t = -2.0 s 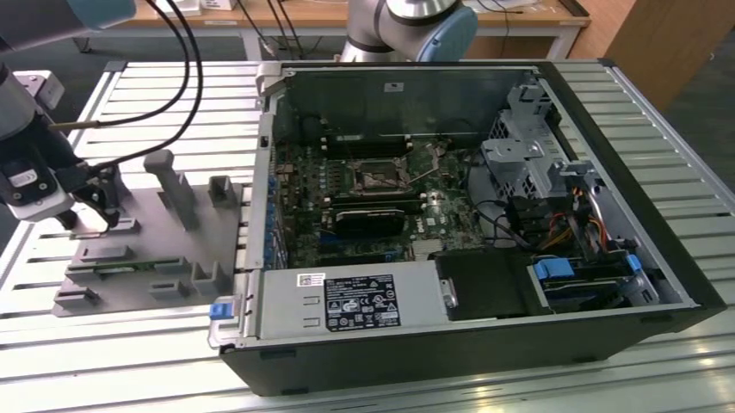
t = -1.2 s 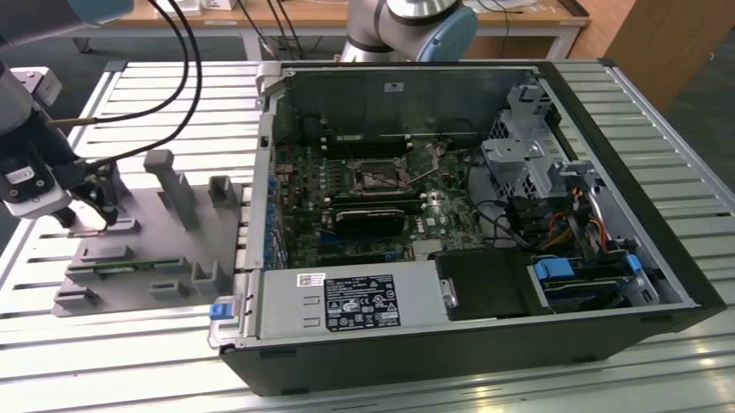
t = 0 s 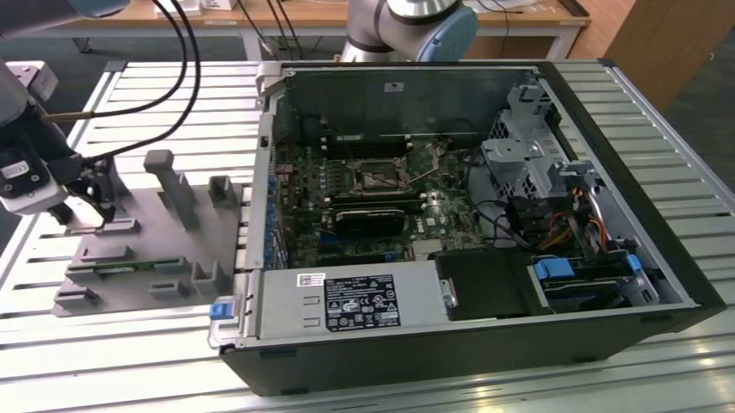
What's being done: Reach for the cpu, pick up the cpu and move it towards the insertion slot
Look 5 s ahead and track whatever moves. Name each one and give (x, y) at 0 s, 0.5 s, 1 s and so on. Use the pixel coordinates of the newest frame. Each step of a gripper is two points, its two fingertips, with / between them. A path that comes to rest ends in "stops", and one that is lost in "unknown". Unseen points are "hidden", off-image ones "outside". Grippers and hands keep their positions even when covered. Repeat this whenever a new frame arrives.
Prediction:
square silver CPU: (83, 216) (81, 214) (80, 213) (79, 212) (78, 211) (77, 209) (76, 208) (75, 205) (73, 203) stops
gripper: (109, 216)/(73, 219) (108, 215)/(72, 218) (107, 214)/(70, 216) (106, 212)/(69, 215) (105, 211)/(67, 213) (104, 209)/(66, 212) (103, 208)/(65, 211) (101, 207)/(63, 209) (99, 204)/(61, 207) stops

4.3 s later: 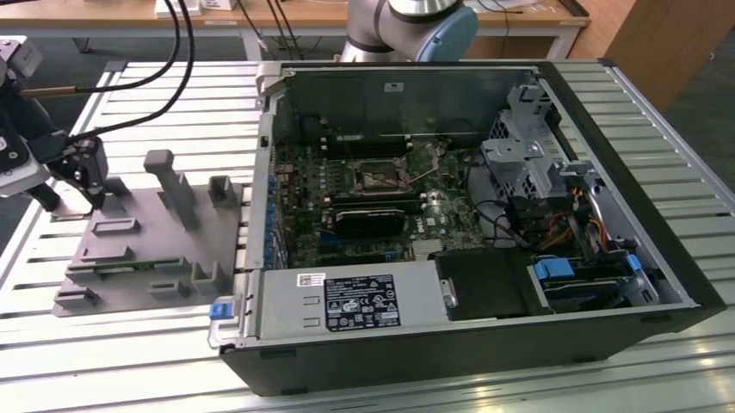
square silver CPU: (72, 202) (71, 201) (70, 199) (69, 198) (68, 197) (67, 195) (65, 193) (64, 192) (63, 190) (59, 186) (55, 182)
gripper: (98, 203)/(60, 206) (97, 201)/(58, 204) (95, 200)/(57, 202) (95, 199)/(56, 201) (94, 198)/(55, 201) (93, 197)/(54, 199) (92, 195)/(52, 198) (91, 195)/(52, 197) (90, 193)/(50, 196) (87, 190)/(47, 192) (84, 185)/(43, 188)

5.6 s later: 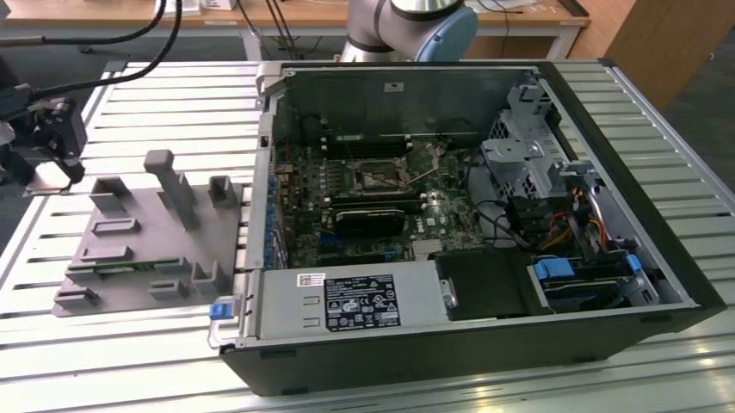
square silver CPU: (48, 176) (38, 165) (27, 154) (14, 140) (6, 124) (2, 115) hidden hidden (7, 92) (22, 90) (48, 90)
gripper: (77, 177)/(35, 179) (69, 168)/(26, 170) (59, 155)/(14, 157) (46, 140)/outside (34, 124)/outside (22, 110)/outside (13, 99)/outside (8, 92)/outside (27, 92)/outside (54, 91)/(1, 93) (80, 91)/(29, 92)

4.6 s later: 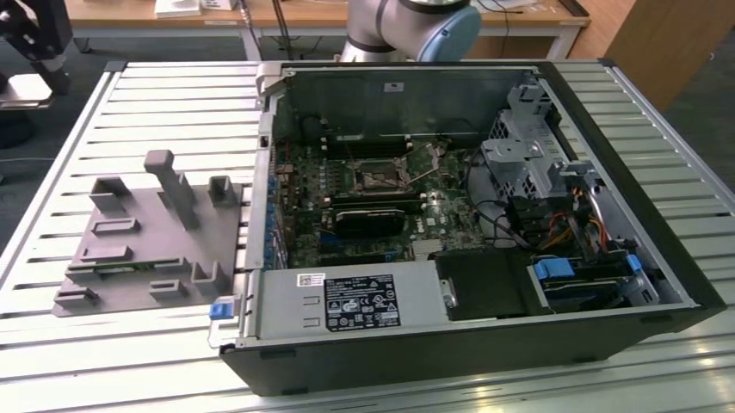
square silver CPU: (25, 89) (54, 91) (83, 92) (111, 93) (139, 94) (163, 95) (187, 95) (207, 96) (227, 96) (247, 96) (266, 96)
gripper: (60, 91)/(7, 93) (86, 91)/(34, 92) (113, 92)/(62, 94) (142, 96)/(93, 98) (168, 98)/(120, 100) (192, 98)/(145, 100) (215, 98)/(169, 100) (235, 98)/(189, 100) (254, 98)/(209, 101) (274, 98)/(229, 101) (291, 98)/(248, 101)

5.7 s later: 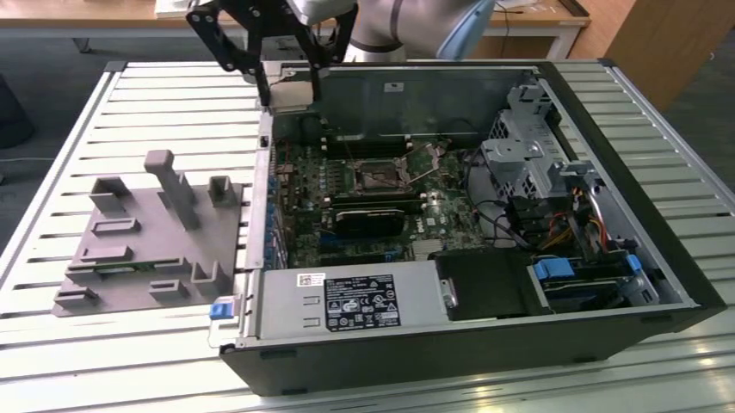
square silver CPU: (291, 95) (309, 94) (327, 93) (337, 92) (344, 90) (346, 90) (353, 90) (361, 91) (368, 91) (375, 90) (381, 89)
gripper: (315, 97)/(272, 101) (334, 96)/(291, 100) (351, 95)/(308, 98) (360, 93)/(318, 97) (366, 93)/(325, 96) (366, 92)/(325, 94) (374, 92)/(333, 93) (380, 94)/(340, 94) (387, 94)/(348, 94) (394, 94)/(355, 94) (400, 92)/(362, 92)

